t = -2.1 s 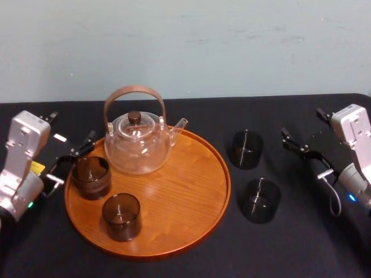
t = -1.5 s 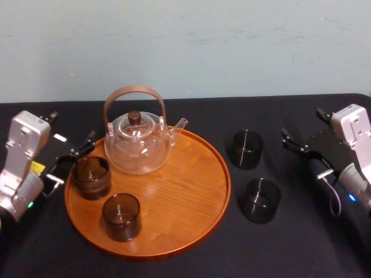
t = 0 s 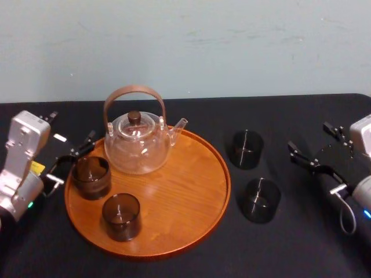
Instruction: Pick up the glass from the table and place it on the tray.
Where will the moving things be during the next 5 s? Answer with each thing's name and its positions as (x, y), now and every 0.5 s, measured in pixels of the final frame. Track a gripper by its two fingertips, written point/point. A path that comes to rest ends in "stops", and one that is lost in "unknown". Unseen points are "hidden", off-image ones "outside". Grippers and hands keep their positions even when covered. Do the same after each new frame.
robot's right gripper: (292, 141)/(325, 125) (298, 162)/(330, 145) (294, 189)/(323, 169) (286, 208)/(312, 185) (276, 217)/(301, 193) (263, 218)/(287, 194) (262, 213)/(286, 192) (255, 213)/(279, 191) (251, 208)/(275, 188) (245, 204)/(268, 183) (246, 203)/(268, 183)

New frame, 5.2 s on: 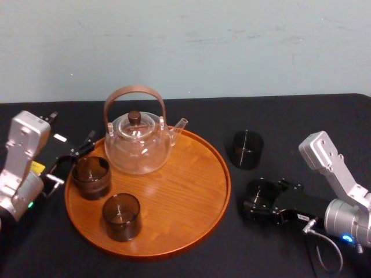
smoky glass cup: (261, 200) (262, 200) (265, 188) (253, 173) (229, 172) (206, 174) (193, 187) (185, 195) (185, 198) (185, 201) (185, 203)
robot's right gripper: (246, 202)/(267, 183) (246, 202)/(267, 183) (250, 189)/(271, 170) (239, 177)/(259, 156) (213, 174)/(231, 150) (191, 179)/(208, 154) (177, 195)/(192, 169) (172, 202)/(186, 176) (171, 208)/(186, 182) stops

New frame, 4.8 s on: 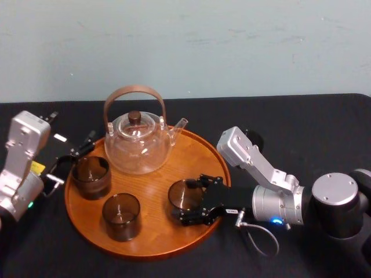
robot's right gripper: (172, 209)/(187, 183) (172, 210)/(188, 181) (176, 209)/(192, 180) (198, 213)/(213, 185) (225, 205)/(241, 178) (252, 175)/(275, 156) (257, 165)/(283, 150) (253, 161)/(278, 146) (246, 154)/(271, 141) (240, 154)/(265, 140) (234, 151)/(258, 137)

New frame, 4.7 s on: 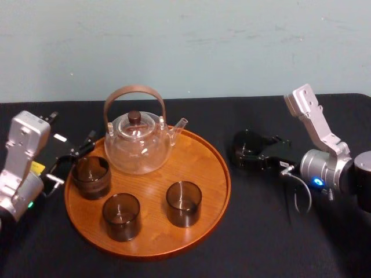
smoky glass cup: (247, 149) (245, 149) (245, 149) (245, 149) (246, 147) (243, 135) (220, 137) (202, 141) (197, 148) (197, 153) (198, 155)
robot's right gripper: (238, 152)/(263, 139) (233, 150)/(257, 137) (233, 151)/(257, 137) (234, 150)/(256, 137) (235, 148)/(257, 136) (232, 137)/(254, 122) (209, 139)/(228, 121) (189, 145)/(207, 126) (186, 152)/(204, 134) (187, 156)/(205, 138) (188, 158)/(206, 140)

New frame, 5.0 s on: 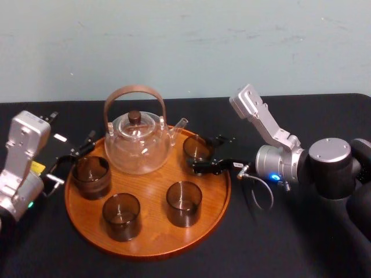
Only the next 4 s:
robot's right gripper: (188, 158)/(206, 140) (187, 159)/(207, 139) (187, 159)/(207, 139) (196, 160)/(216, 140) (215, 160)/(235, 139) (240, 148)/(263, 129) (262, 132)/(291, 119) (272, 132)/(303, 121) (272, 132)/(303, 121)

